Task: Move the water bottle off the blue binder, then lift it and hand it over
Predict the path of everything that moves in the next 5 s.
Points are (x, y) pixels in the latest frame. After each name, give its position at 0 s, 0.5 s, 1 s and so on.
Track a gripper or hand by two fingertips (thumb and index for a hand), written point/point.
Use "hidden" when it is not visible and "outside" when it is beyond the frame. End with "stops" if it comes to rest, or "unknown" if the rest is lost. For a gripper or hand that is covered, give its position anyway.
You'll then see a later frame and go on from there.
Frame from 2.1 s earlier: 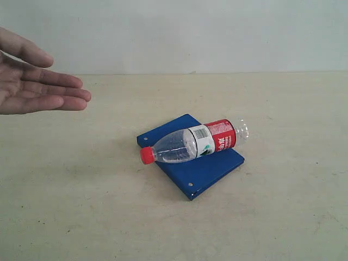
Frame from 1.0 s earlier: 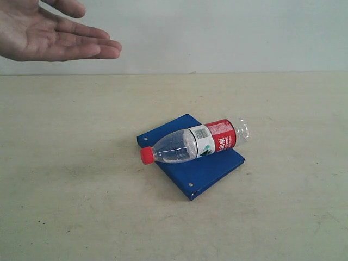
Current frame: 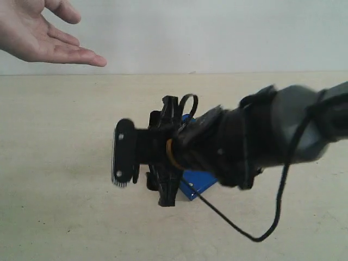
clear water bottle with red cap: hidden (193, 130) (190, 125) hidden (287, 124) (315, 120) (314, 120) (321, 104) (309, 93) (288, 94) (267, 109)
human hand: (79, 20)/(79, 44) (78, 25)/(80, 47) (76, 26)/(80, 47) (73, 19)/(76, 40) (71, 10)/(72, 30) (73, 10)/(75, 30) (100, 39)/(103, 57) (107, 38)/(113, 57) (103, 34)/(111, 53) stops
robot's right gripper: (149, 172)/(151, 132) (168, 179)/(162, 148) (168, 151)/(168, 151) (210, 104)/(230, 89) (290, 127)/(314, 122) (327, 161)/outside (323, 159)/(345, 155) (328, 127)/(347, 126) (320, 83)/(339, 81) (301, 76)/(318, 74) (288, 68)/(294, 67)

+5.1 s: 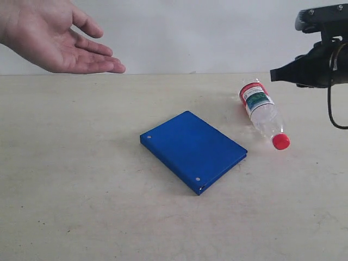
clear water bottle with red cap: (263, 111) (264, 111) (267, 110) (274, 79) (288, 71) (302, 92) (312, 122) (321, 90) (281, 72) (278, 74) (280, 73)
human hand: (102, 34)/(112, 53) (99, 29)/(106, 47) (101, 33)/(108, 50) (100, 34)/(108, 51) (99, 35)/(108, 52) (99, 36)/(108, 53) (101, 38)/(111, 55) (105, 45)/(116, 64) (102, 41)/(114, 59) (101, 41)/(113, 59) (97, 41)/(109, 59)
robot's right gripper: (290, 75)/(300, 73) (272, 137)/(301, 132) (274, 145)/(289, 143) (283, 91)/(299, 89) (294, 98)/(312, 96) (340, 131)/outside outside (347, 102)/outside (283, 89)/(299, 87) (281, 88)/(297, 85) (283, 78)/(298, 77)

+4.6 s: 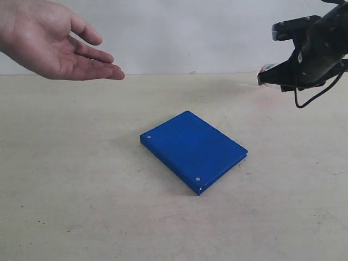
clear water bottle with red cap: (278, 76) (281, 73) (283, 70) (300, 105) (317, 141) (317, 151) (305, 143) (300, 139) (305, 138) stops
human hand: (101, 42)/(113, 60) (96, 40)/(108, 58) (90, 39)/(103, 57) (94, 41)/(106, 59) (97, 43)/(109, 61) (98, 44)/(110, 61) (98, 44)/(110, 61) (99, 44)/(111, 61) (102, 45)/(113, 61) (102, 32)/(113, 49) (104, 17)/(114, 34)
robot's right gripper: (285, 88)/(300, 85) (284, 83)/(299, 81) (302, 74)/(318, 71) (323, 78)/(340, 74) outside outside outside (324, 143)/(347, 134) (259, 132)/(259, 132) (234, 203)/(234, 203) (190, 174)/(207, 162)

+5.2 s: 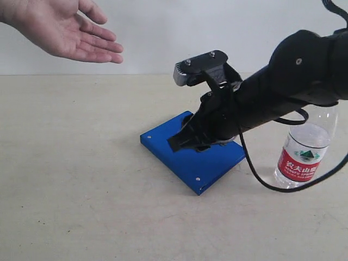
blue binder: (194, 151) (194, 151) (194, 151) (194, 151) (194, 151) (194, 151) (194, 151) (194, 151) (194, 151) (194, 152) (160, 172)
human hand: (106, 21)/(115, 38) (94, 0)/(104, 7) outside outside outside outside outside outside outside (102, 0)/(113, 4) (101, 0)/(111, 5)
robot's left gripper: outside outside (33, 126)/(35, 126) (92, 137)/(101, 135) (102, 148)/(111, 138) (100, 142)/(111, 132) (100, 142)/(111, 133) (100, 140)/(110, 131) (100, 139)/(110, 130) (100, 139)/(110, 130) (70, 134)/(76, 124)
robot's right gripper: (178, 144)/(195, 134) (144, 85)/(166, 81) (193, 119)/(212, 114) (193, 129)/(210, 123) (199, 130)/(215, 126) (199, 128)/(214, 125) (192, 122)/(205, 124) (211, 124)/(226, 123) (203, 107)/(217, 106) (198, 127)/(214, 124) (158, 137)/(171, 137)

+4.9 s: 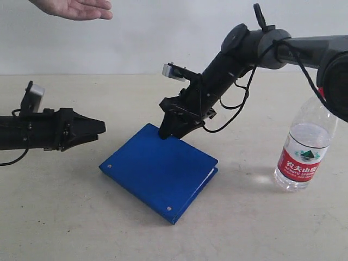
blue binder: (160, 172) (159, 175) (154, 170) (148, 166) (143, 162) (140, 144) (137, 126) (134, 126) (132, 130) stops
human hand: (101, 0)/(111, 6) (101, 0)/(111, 3) (99, 0)/(109, 2) (96, 0)/(106, 2) (94, 0)/(104, 2) (81, 5)/(89, 13) (69, 10)/(74, 23) (64, 13)/(68, 26) (60, 14)/(64, 27) (63, 16)/(63, 30) (67, 19)/(63, 35)
robot's left gripper: (73, 132)/(80, 123) (73, 160)/(81, 152) (86, 165)/(98, 157) (79, 163)/(95, 154) (70, 153)/(83, 143) (56, 144)/(67, 134) (64, 135)/(73, 131) (82, 130)/(89, 130) (79, 126)/(84, 125) (76, 123)/(80, 122) (76, 123)/(80, 122)
robot's right gripper: (160, 138)/(173, 138) (155, 143)/(169, 143) (176, 152)/(190, 149) (155, 144)/(168, 144) (133, 149)/(140, 147) (139, 135)/(139, 135) (127, 114)/(128, 114) (132, 126)/(132, 126) (151, 136)/(165, 122) (162, 103)/(183, 92) (165, 99)/(166, 99)

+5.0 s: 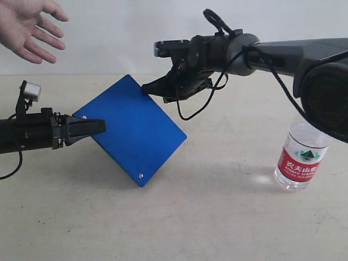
blue binder: (132, 130) (126, 141) (128, 142) (119, 137) (86, 117) (60, 95) (56, 77) (133, 55) (128, 85) (154, 92) (124, 87)
human hand: (67, 19)/(63, 35) (66, 18)/(62, 35) (67, 16)/(64, 32) (75, 9)/(66, 34) (100, 27)/(99, 59) (93, 37)/(108, 72) (65, 31)/(90, 65) (120, 32)/(134, 24) (117, 59)/(106, 50) (137, 57)/(132, 38) (103, 58)/(92, 58)
robot's left gripper: (76, 123)/(80, 122) (77, 129)/(84, 129) (80, 127)/(84, 126) (72, 120)/(75, 121) (33, 109)/(41, 114) outside outside outside outside stops
robot's right gripper: (165, 99)/(166, 99) (139, 114)/(139, 114) (142, 86)/(142, 86) outside (193, 10)/(193, 10) (240, 15)/(241, 15) (316, 86)/(317, 86) (322, 50)/(322, 50) outside outside outside

